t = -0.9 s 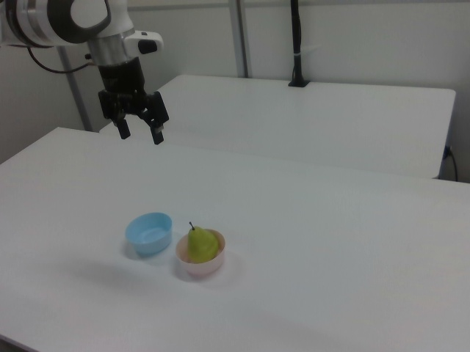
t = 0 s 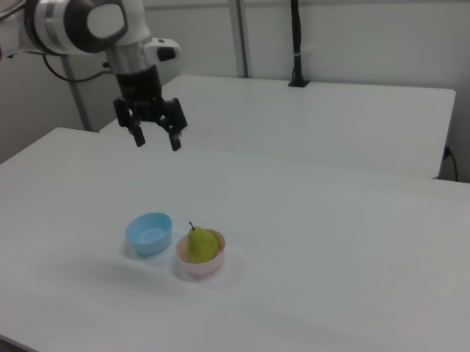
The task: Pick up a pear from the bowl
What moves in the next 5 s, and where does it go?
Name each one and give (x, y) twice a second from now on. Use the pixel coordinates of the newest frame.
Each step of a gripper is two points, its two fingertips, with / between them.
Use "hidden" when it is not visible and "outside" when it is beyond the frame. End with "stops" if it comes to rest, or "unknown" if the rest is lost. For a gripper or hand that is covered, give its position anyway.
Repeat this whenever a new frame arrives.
green pear: (202, 246) (202, 246) (202, 246) (202, 245) (200, 229) (198, 214) (197, 200) (245, 221) (276, 239) (280, 250) (283, 260)
gripper: (177, 150)/(144, 146) (206, 187)/(169, 185) (215, 223)/(182, 221) (217, 241)/(189, 239) (213, 249)/(191, 248) (210, 244)/(188, 243) (206, 204)/(183, 203) (265, 216)/(241, 214) (289, 254)/(265, 250) (297, 262)/(269, 258) (273, 212)/(237, 208)

